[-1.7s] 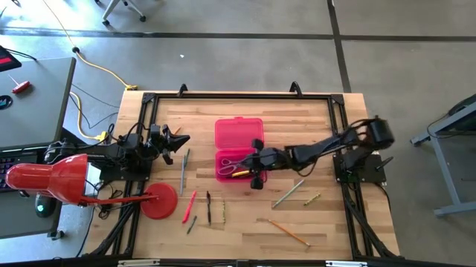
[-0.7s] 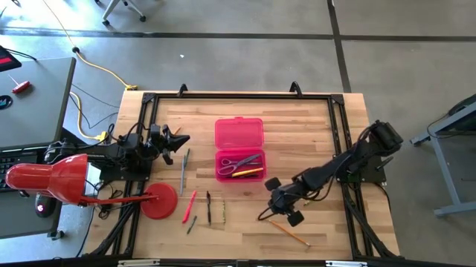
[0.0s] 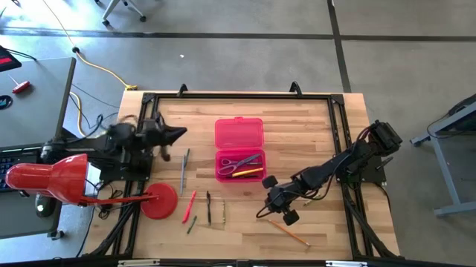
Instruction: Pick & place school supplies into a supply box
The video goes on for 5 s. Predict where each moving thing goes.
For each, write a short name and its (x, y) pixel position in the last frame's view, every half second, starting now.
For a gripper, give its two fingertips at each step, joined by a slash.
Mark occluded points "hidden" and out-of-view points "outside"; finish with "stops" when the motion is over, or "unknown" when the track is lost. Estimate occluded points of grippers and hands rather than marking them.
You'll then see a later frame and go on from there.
orange pencil with eraser: (167, 142) (167, 142) (167, 142) (167, 142) (173, 142) (179, 142) (182, 142) stops
robot's left gripper: (187, 128)/(188, 129) (178, 128)/(182, 132) (173, 129)/(177, 131) (175, 131)/(179, 133) (184, 128)/(184, 128) (194, 125)/(196, 126) (192, 125)/(197, 128) (191, 132)/(194, 135) (186, 135)/(191, 138) (188, 132)/(192, 134) (193, 127)/(197, 129)
robot's right gripper: (268, 210)/(267, 207) (265, 205)/(264, 202) (260, 197)/(259, 194) stops

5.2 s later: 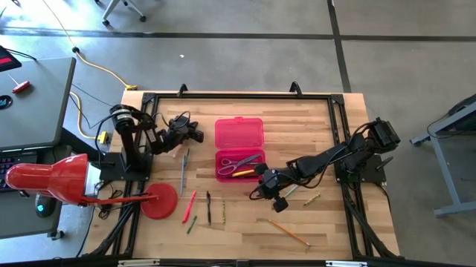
orange pencil with eraser: (185, 142) (187, 141) (190, 142) (190, 142) (190, 143) (190, 144) (191, 143) (192, 143) (198, 140) (201, 137) (197, 135)
short dark green pencil: (187, 157) (187, 157) (187, 157) (187, 157) (187, 157) (187, 157) (187, 157) (187, 157) (191, 157) (196, 158) (200, 159)
robot's left gripper: (196, 128)/(197, 128) (202, 126)/(202, 126) (206, 126)/(206, 126) (208, 126)/(208, 126) (201, 123)/(204, 125) (197, 137)/(200, 139) (196, 136)/(201, 140) (195, 133)/(199, 136) (206, 130)/(211, 133) (211, 129)/(212, 129) (208, 123)/(209, 123)

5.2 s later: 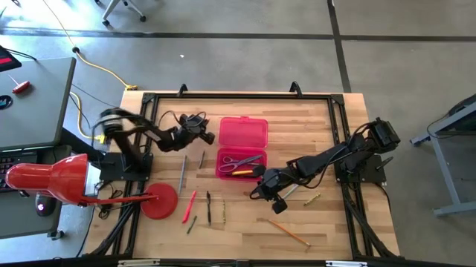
robot's left gripper: (207, 121)/(207, 121) (223, 140)/(223, 140) (201, 126)/(207, 130) (205, 121)/(209, 124) stops
robot's right gripper: (255, 199)/(254, 196) (255, 198)/(254, 196) (255, 199)/(254, 196) (256, 197)/(255, 195) (275, 206)/(274, 203) (273, 209)/(272, 206) (277, 203)/(276, 200) (276, 202)/(276, 202) (261, 196)/(261, 196) (242, 167)/(242, 166) (226, 165)/(226, 165)

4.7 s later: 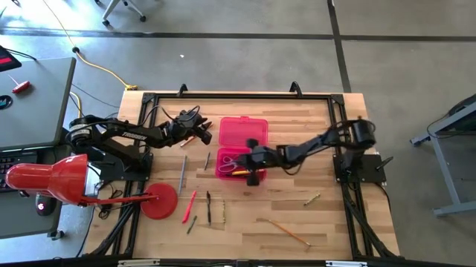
robot's right gripper: (236, 164)/(236, 164) (225, 165)/(225, 164) (226, 172)/(226, 167) (255, 191)/(254, 187) (296, 207)/(294, 203) (302, 204)/(301, 201) (303, 206)/(301, 203) (312, 209)/(310, 206) (309, 207)/(307, 204) (298, 202)/(298, 201) (265, 166)/(265, 166)

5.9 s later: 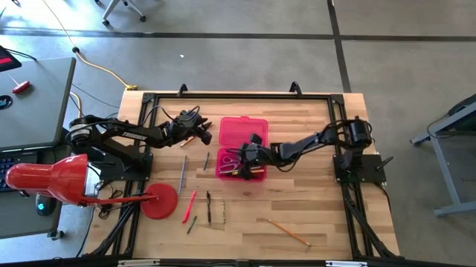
long orange pencil: (289, 233) (289, 233) (289, 233) (289, 233) (289, 232) (289, 232) (290, 227) (285, 221) (270, 196) (254, 167) (246, 162)
robot's right gripper: (236, 157)/(237, 155) (234, 175)/(234, 171) (266, 220)/(266, 215) (278, 229)/(278, 224) (277, 228)/(277, 224) (275, 225)/(276, 221) (275, 220)/(275, 216) (269, 214)/(269, 213) (258, 202)/(258, 202) (239, 168)/(239, 168) (232, 164)/(232, 164)

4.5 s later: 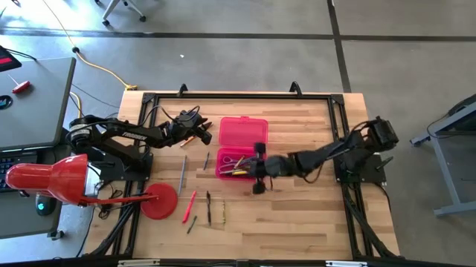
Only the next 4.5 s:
long orange pencil: (254, 167) (246, 162) (242, 162) stops
robot's left gripper: (208, 119)/(212, 123) (208, 119)/(212, 123) (208, 119)/(212, 123) (208, 119)/(212, 123) (208, 119)/(212, 123) (208, 119)/(212, 123) (209, 117)/(213, 121) (214, 124)/(218, 127) (207, 117)/(212, 120) (211, 131)/(215, 134)
robot's right gripper: (239, 168)/(239, 168) (232, 164)/(232, 164) (230, 161)/(230, 161) (228, 158)/(228, 158) (229, 160)/(229, 154) (231, 165)/(231, 160) (246, 191)/(244, 185) (244, 187)/(243, 181) stops

